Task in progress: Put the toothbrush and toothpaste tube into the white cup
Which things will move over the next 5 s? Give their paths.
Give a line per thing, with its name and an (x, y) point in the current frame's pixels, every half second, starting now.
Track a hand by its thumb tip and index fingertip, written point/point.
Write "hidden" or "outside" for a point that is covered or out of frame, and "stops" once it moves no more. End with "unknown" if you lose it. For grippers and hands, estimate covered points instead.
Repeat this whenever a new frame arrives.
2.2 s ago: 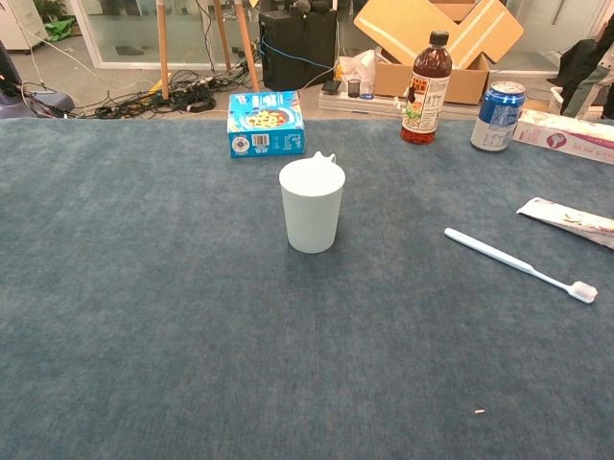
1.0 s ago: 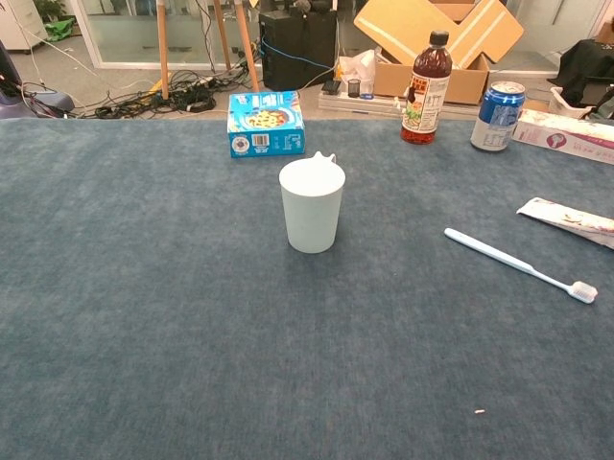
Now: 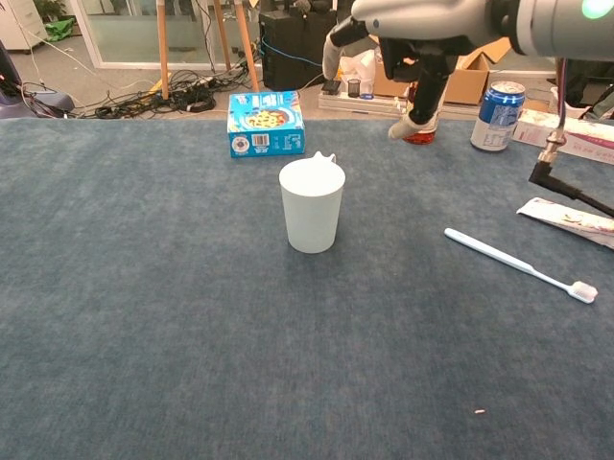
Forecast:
white cup: (312, 204) (312, 204) (312, 204) (312, 204) (312, 204) (311, 204) (310, 204) (324, 198) (355, 191) (395, 193) (444, 235)
five-fingered robot hand: (391, 134)/(329, 77) (378, 159)/(337, 124) (365, 180)/(334, 154) (354, 192)/(329, 171) (349, 196)/(329, 178) (342, 200)/(328, 185) (336, 202)/(330, 190) (341, 197)/(337, 184) (374, 190)/(369, 177) (420, 193)/(413, 180) (481, 237)/(471, 226)

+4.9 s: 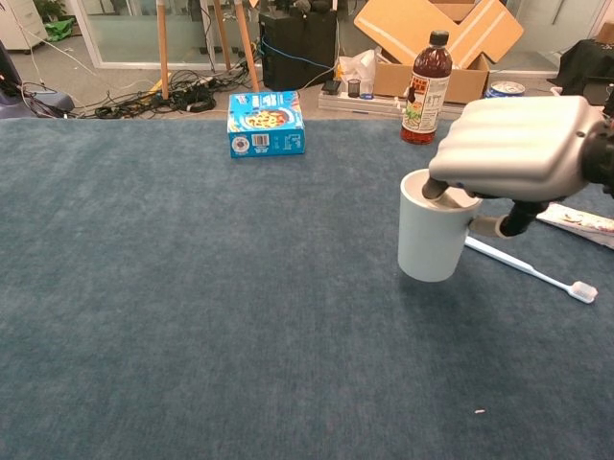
white cup: (436, 223) (464, 266) (481, 284) stops
five-fingered robot hand: (471, 224)/(461, 213) (507, 272)/(497, 261) (528, 295)/(517, 285) (564, 311)/(465, 267) (611, 272)/(475, 190) (607, 197)/(524, 153) (585, 189)/(523, 191) (566, 216)/(527, 228) (553, 241)/(524, 251) (547, 251)/(521, 261) (550, 245)/(524, 254)

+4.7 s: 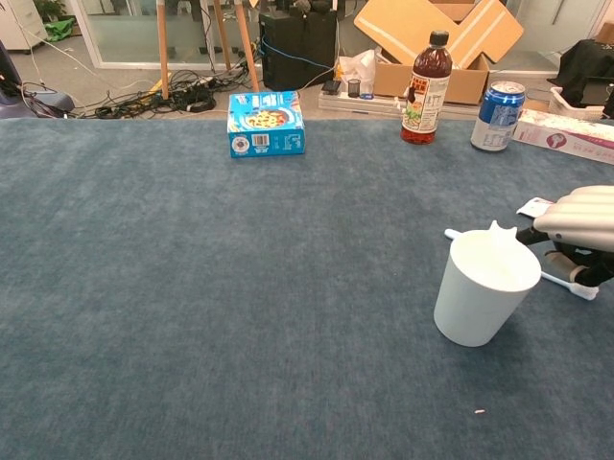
light blue toothbrush: (522, 264) (524, 252) (526, 244) (526, 246) (526, 246) (526, 246) (526, 246) (523, 245) (524, 240) (528, 230) (529, 222)
five-fingered robot hand: (547, 255)/(522, 264) (553, 236)/(525, 245) (556, 222)/(524, 226) (540, 231)/(506, 211) (511, 238)/(485, 225) (501, 250)/(479, 236) (498, 251)/(478, 239) (494, 250)/(481, 240) (494, 245)/(487, 233) (499, 233)/(497, 218) (499, 225)/(503, 209)

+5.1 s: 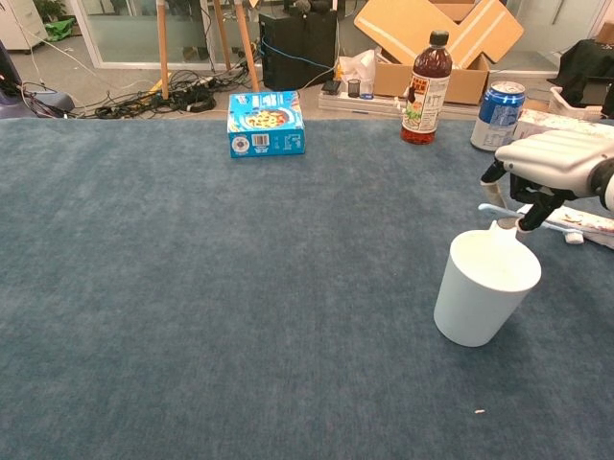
light blue toothbrush: (530, 220) (526, 202) (523, 166) (531, 132) (541, 163) (501, 205) (489, 225) (479, 254) (490, 277) (501, 283) (501, 283)
five-fingered robot hand: (499, 223)/(504, 208) (499, 202)/(503, 185) (499, 165)/(503, 147) (513, 127)/(512, 114) (529, 156)/(526, 151) (492, 197)/(486, 190) (481, 213)/(476, 207) (490, 230)/(459, 204) (529, 211)/(467, 162) (598, 178)/(548, 109) outside

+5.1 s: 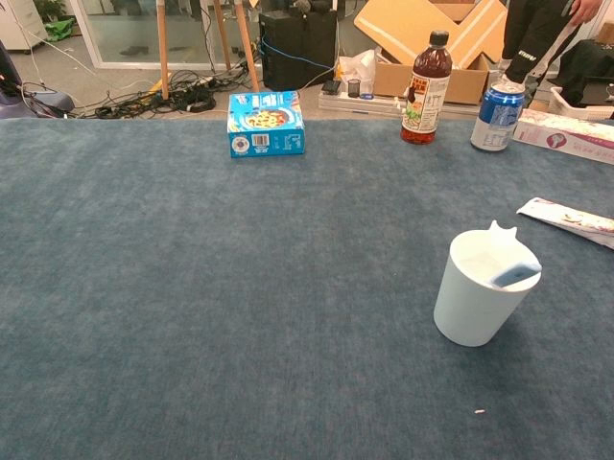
toothpaste tube: (575, 222) (575, 222) (575, 222) (572, 223) (565, 237) (556, 252) stops
five-fingered robot hand: outside outside (612, 249)/(596, 194) (592, 255)/(572, 207) (583, 273)/(555, 221) (579, 285)/(540, 231) (612, 268)/(578, 209) (612, 287)/(607, 224) outside (612, 314)/(589, 278) (612, 301)/(585, 266)

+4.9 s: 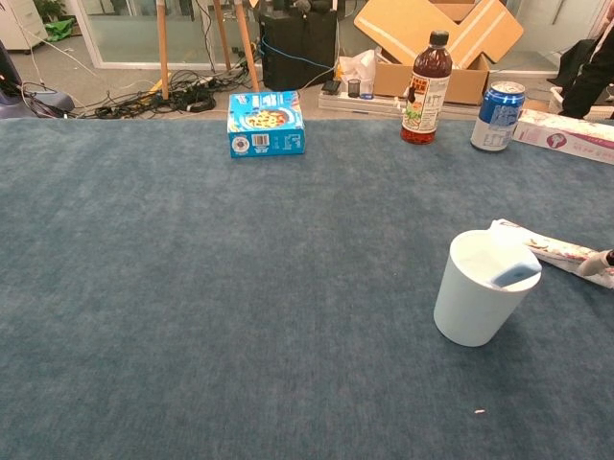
toothpaste tube: (556, 253) (562, 233) (562, 230) (562, 229) (564, 229) (560, 234) stops
five-fingered robot hand: (612, 306)/(579, 271) (612, 281)/(607, 243) (612, 271)/(607, 231) (598, 255)/(612, 234) (605, 249)/(612, 227) outside outside outside outside (612, 230)/(607, 191) (612, 241)/(597, 211)

